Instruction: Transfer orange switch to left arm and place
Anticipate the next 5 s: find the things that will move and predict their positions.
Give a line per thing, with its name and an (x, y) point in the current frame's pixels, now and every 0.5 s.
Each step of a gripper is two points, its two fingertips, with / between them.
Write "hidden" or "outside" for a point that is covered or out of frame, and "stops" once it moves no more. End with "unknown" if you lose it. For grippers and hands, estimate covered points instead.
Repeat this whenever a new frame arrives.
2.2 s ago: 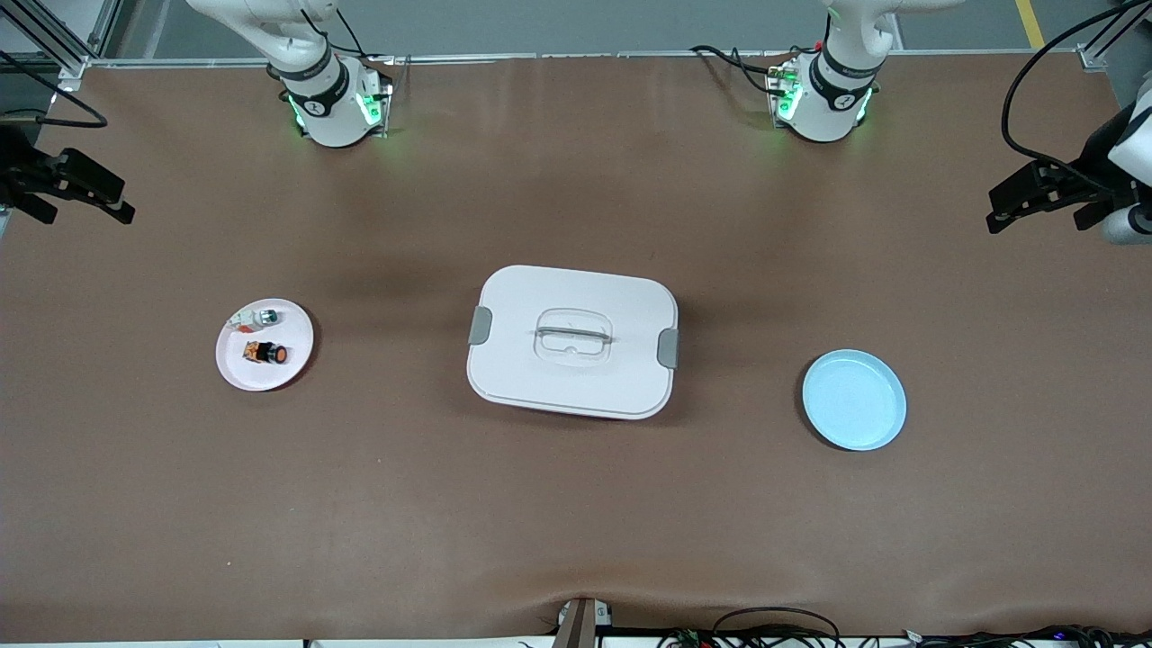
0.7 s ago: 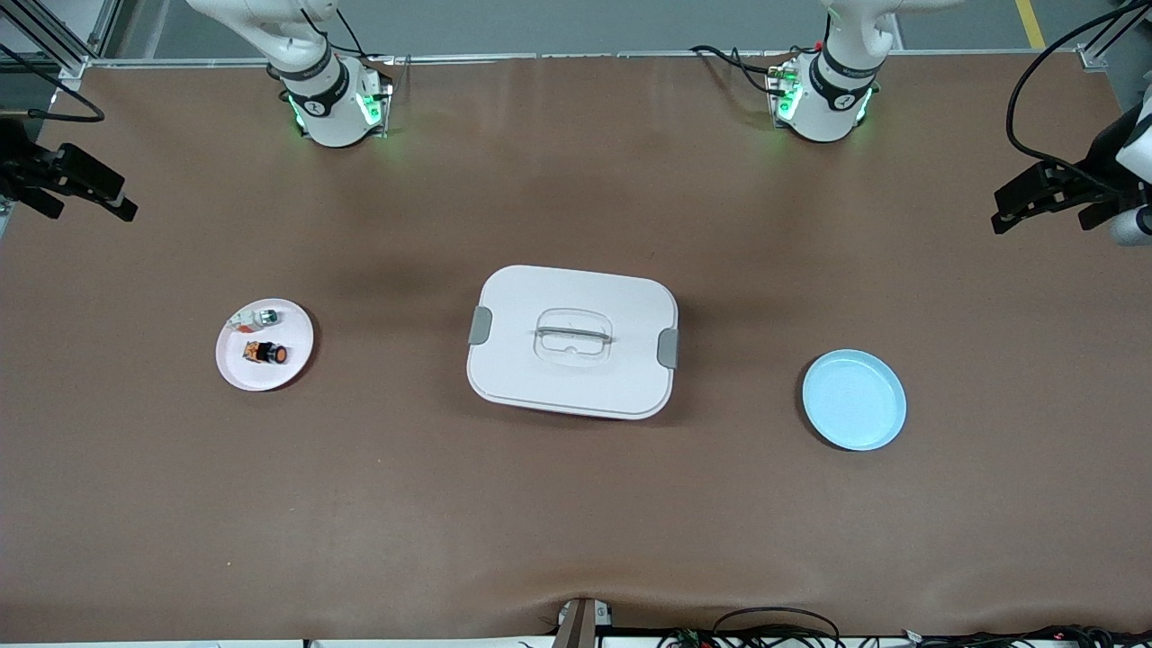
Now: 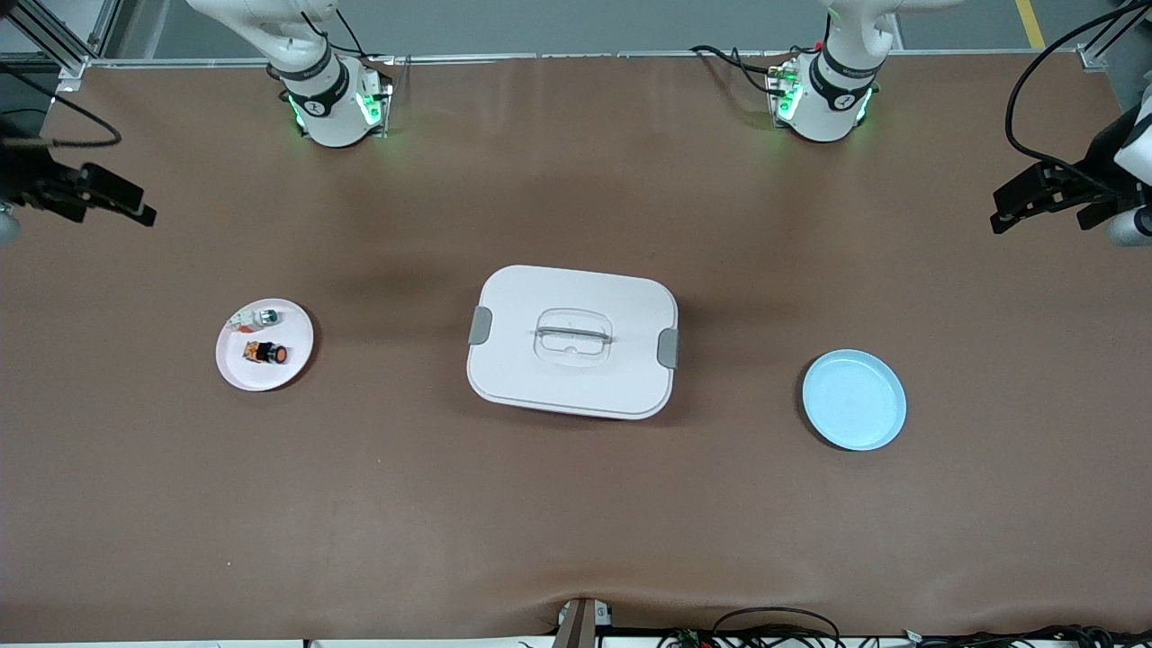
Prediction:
robot's right gripper: (88, 217)/(152, 220) (124, 261)/(183, 266) (123, 285)/(181, 293) (154, 316)/(207, 325) (200, 332)/(245, 339) (220, 346)/(263, 349) (231, 349)/(273, 350) (234, 350)/(276, 350) stops

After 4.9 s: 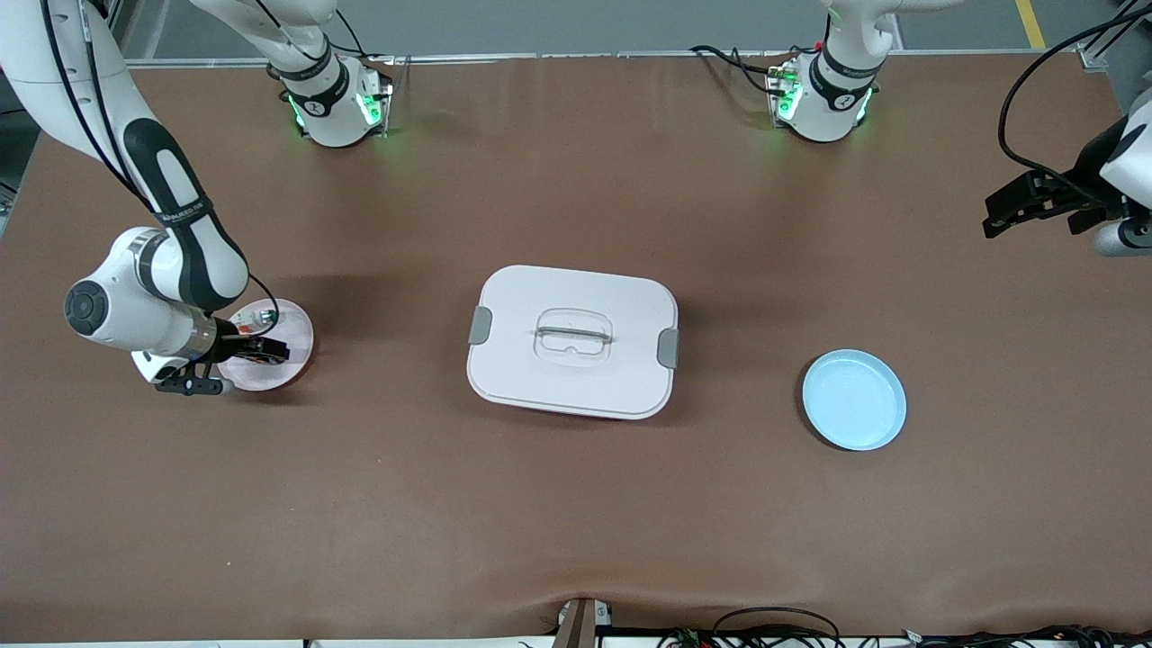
orange and black switch: (265, 353) (265, 353) (265, 351) (274, 345) (318, 335) (392, 326) (436, 317) (480, 308) (528, 309) (569, 290) (589, 285)
robot's left gripper: (989, 231)/(1067, 228) (989, 231)/(1067, 228) (989, 231)/(1067, 228) (989, 231)/(1067, 228) (989, 231)/(1067, 228) (943, 220)/(1018, 224) (836, 189)/(900, 210) (732, 177)/(784, 207) (653, 177)/(703, 205) (641, 215)/(683, 233) (642, 244)/(677, 256)
robot's right gripper: (242, 352)/(283, 354) (246, 352)/(282, 354) (249, 349)/(280, 352) (259, 340)/(289, 349) (305, 325)/(333, 342) (381, 316)/(408, 341) (437, 302)/(460, 334) (471, 289)/(488, 328) (524, 295)/(534, 340) (571, 274)/(581, 319) (583, 270)/(592, 315)

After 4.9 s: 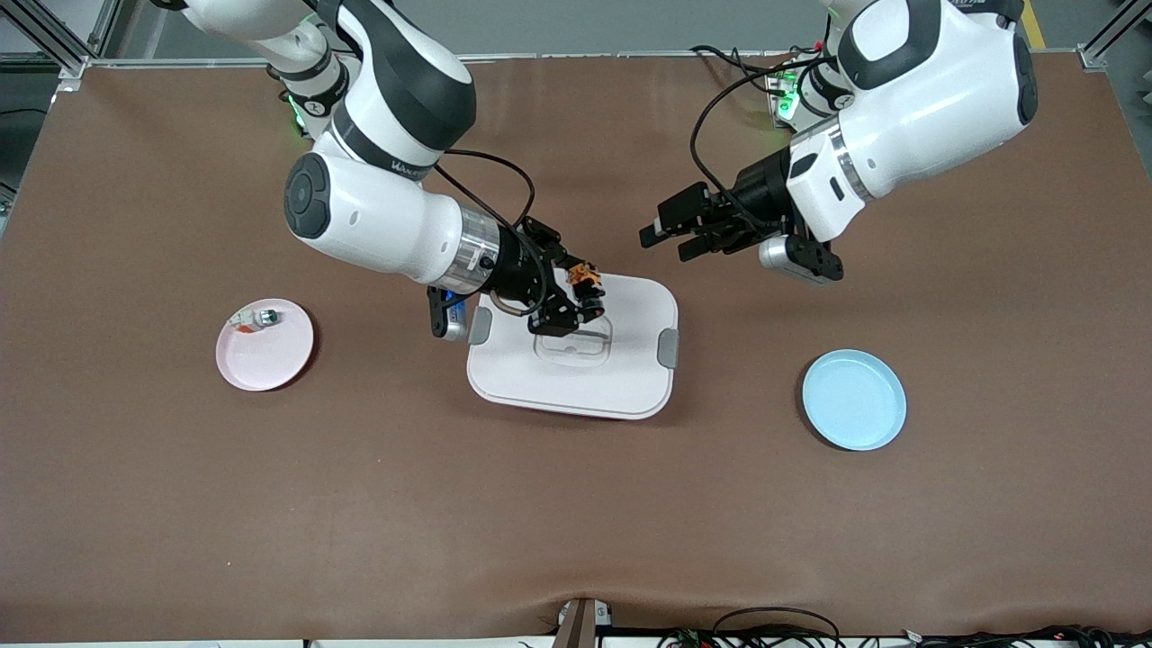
orange and black switch: (587, 284) (598, 290) (606, 294) (607, 296) (607, 297) (607, 297) (615, 313) (681, 333) (755, 353) (813, 352) (829, 362)
robot's left gripper: (642, 240)/(678, 253) (627, 260)/(661, 269) (593, 280)/(626, 287) (592, 285)/(619, 292) (593, 291)/(614, 296) (594, 292)/(609, 296) (600, 297)/(615, 301) (642, 322)/(658, 327) (747, 332)/(765, 342) (815, 333)/(830, 347) (847, 352)/(857, 369)
robot's right gripper: (581, 270)/(591, 315) (594, 276)/(602, 321) (602, 281)/(611, 326) (602, 281)/(611, 326) (603, 281)/(611, 327) (603, 282)/(611, 328) (599, 277)/(609, 335) (571, 291)/(587, 348) (482, 315)/(514, 361) (357, 334)/(403, 364) (243, 341)/(298, 355)

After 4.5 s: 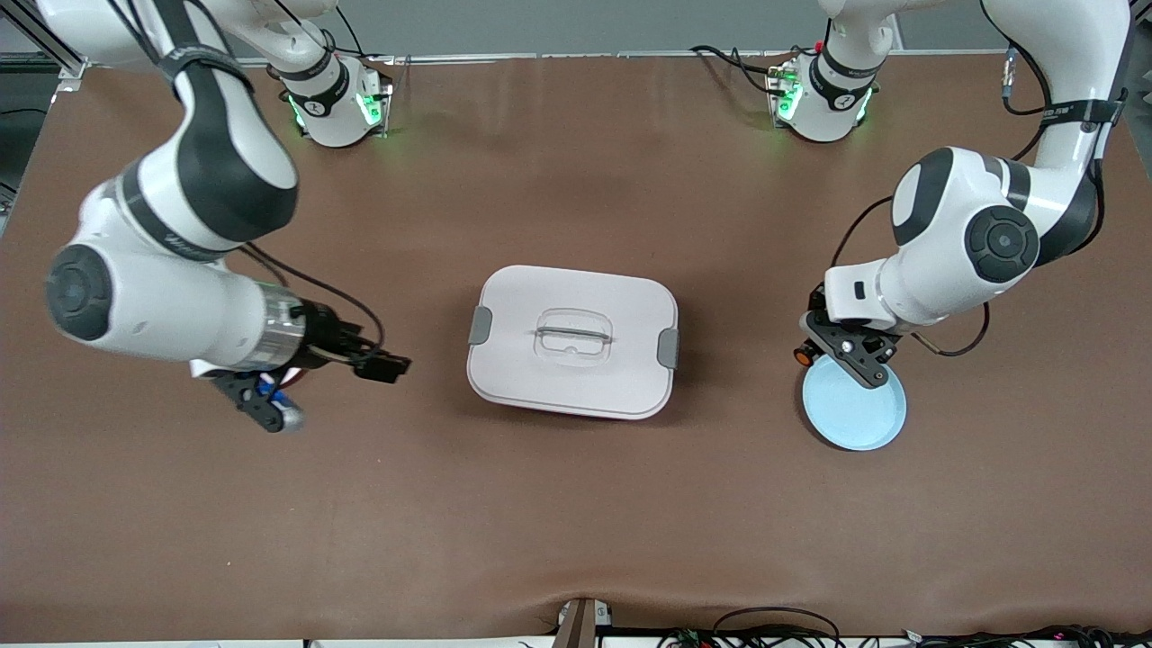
orange and black switch: (812, 351) (828, 362) (844, 372) (855, 380) (859, 385) (860, 390) stops
robot's left gripper: (812, 332)/(827, 346) (846, 350)/(856, 367) (865, 367)/(870, 384) (858, 375)/(862, 391) (869, 381)/(872, 397) (868, 385)/(872, 401) (868, 386)/(871, 402) (866, 385)/(871, 409) (871, 380)/(884, 425) (896, 379)/(919, 428) (930, 372)/(970, 423)
robot's right gripper: (365, 333)/(409, 364) (248, 341)/(302, 356) (181, 320)/(243, 322) (158, 295)/(223, 296) (156, 294)/(221, 294) (134, 297)/(199, 294) (121, 294)/(187, 292) (114, 281)/(180, 278) stops

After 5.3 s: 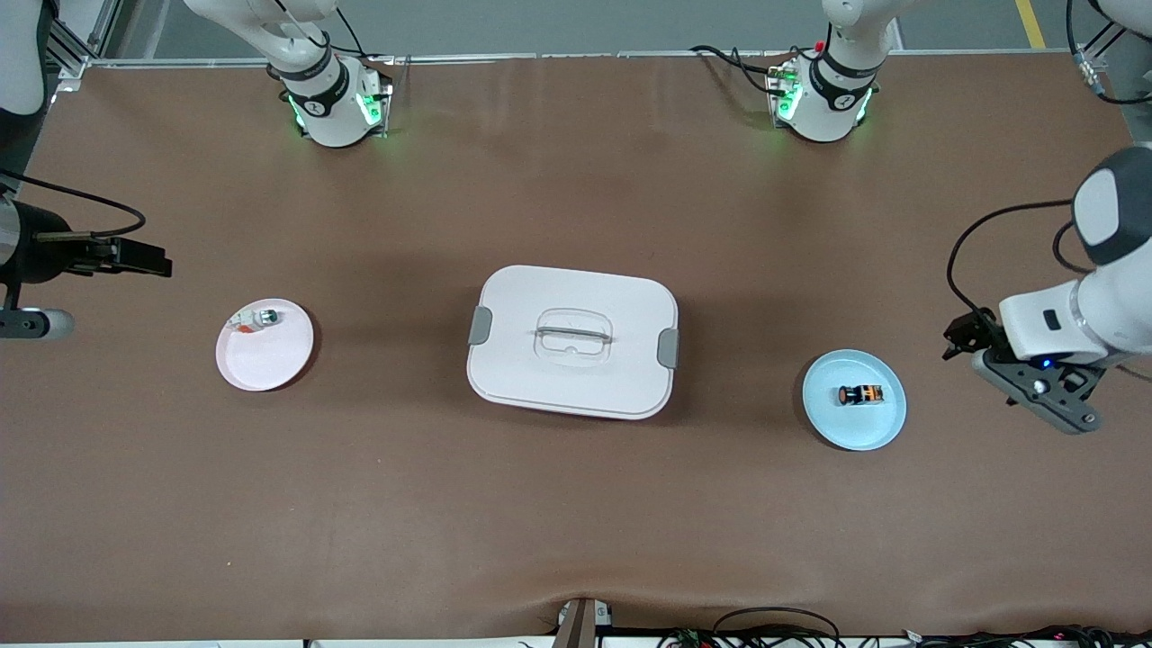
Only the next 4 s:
robot's left gripper: (949, 357)/(1008, 399) (942, 318)/(1017, 328) (936, 300)/(1011, 297) (973, 278)/(1052, 270) (986, 230)/(1066, 226) (982, 224)/(1062, 220) (983, 209)/(1063, 206) stops
robot's right gripper: (96, 268)/(167, 268) (73, 251)/(148, 253) (67, 243)/(139, 246) (41, 235)/(113, 240) (46, 231)/(116, 236) (41, 230)/(111, 236) (54, 225)/(124, 229) (56, 220)/(126, 224) (63, 214)/(132, 217)

